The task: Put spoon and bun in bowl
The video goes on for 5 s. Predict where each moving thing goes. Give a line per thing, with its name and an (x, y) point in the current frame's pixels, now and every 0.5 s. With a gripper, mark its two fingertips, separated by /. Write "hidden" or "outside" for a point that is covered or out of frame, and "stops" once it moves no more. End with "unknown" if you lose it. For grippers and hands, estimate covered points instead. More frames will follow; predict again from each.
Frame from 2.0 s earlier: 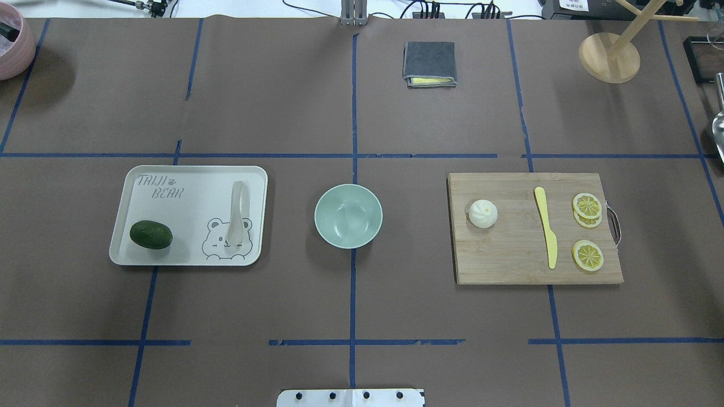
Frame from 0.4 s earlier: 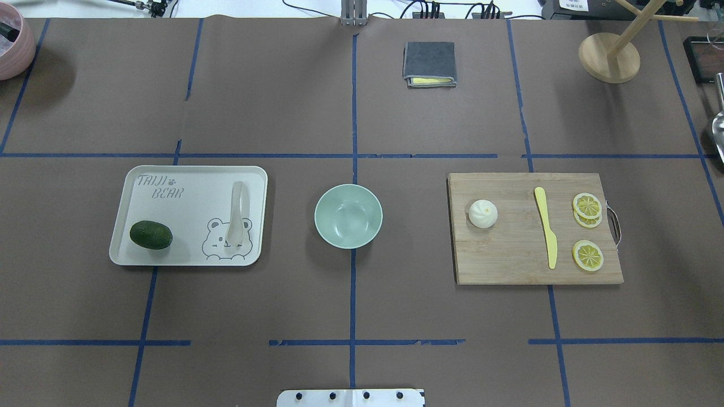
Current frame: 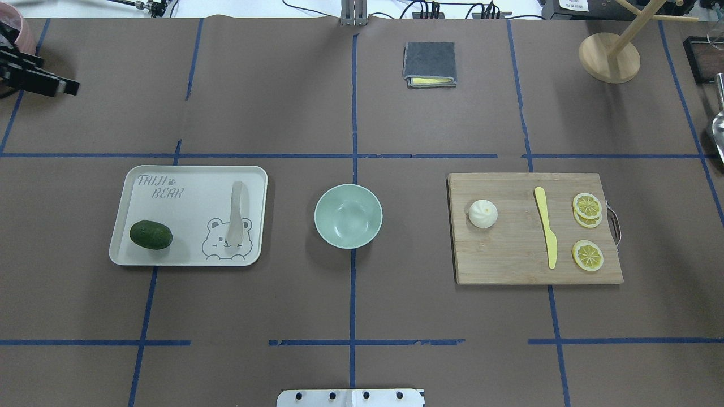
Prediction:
white ceramic spoon: (235, 216) (235, 216) (235, 216) (235, 216) (235, 216) (235, 216) (237, 215) (270, 205) (302, 194) (338, 200) (345, 205)
robot's left gripper: (46, 66)/(78, 89) (136, 125)/(175, 138) (197, 184)/(232, 185) (217, 199)/(247, 198) (229, 201)/(242, 201) (234, 203)/(243, 203) (235, 203)/(243, 202) (241, 196)/(249, 196) (286, 180)/(294, 178) (329, 192)/(336, 187) (323, 201)/(343, 191)

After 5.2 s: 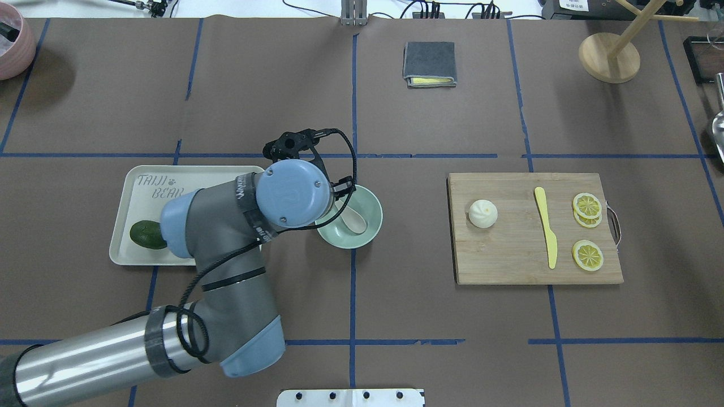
white steamed bun: (483, 214) (483, 214) (483, 214) (483, 214) (483, 214) (483, 214) (480, 213) (434, 204) (387, 194) (360, 209) (358, 217)
robot's left gripper: (304, 203)/(338, 192) (221, 149)/(268, 156) (37, 84)/(78, 101) outside outside stops
robot's right gripper: outside (710, 137)/outside (614, 150)/(655, 141) (540, 179)/(585, 173) (496, 201)/(538, 195) (472, 207)/(508, 201) (477, 208)/(494, 205) (460, 199)/(465, 199) (393, 184)/(397, 185) (354, 200)/(363, 200) (354, 181)/(398, 181)

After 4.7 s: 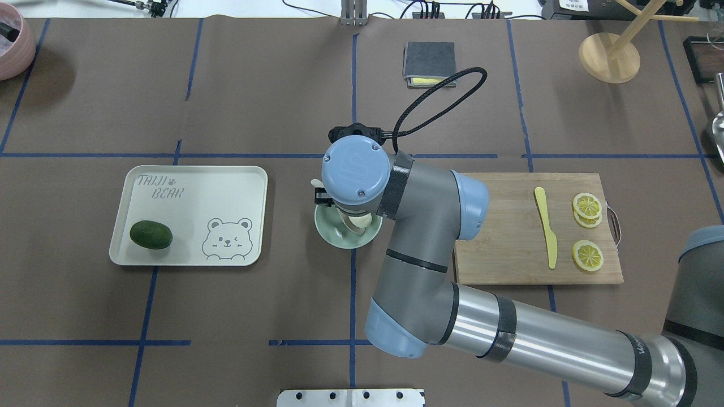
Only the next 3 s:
robot's right gripper: (347, 202)/(370, 203) (382, 157)/(428, 156) (538, 92)/(581, 80) (723, 83)/outside outside outside outside

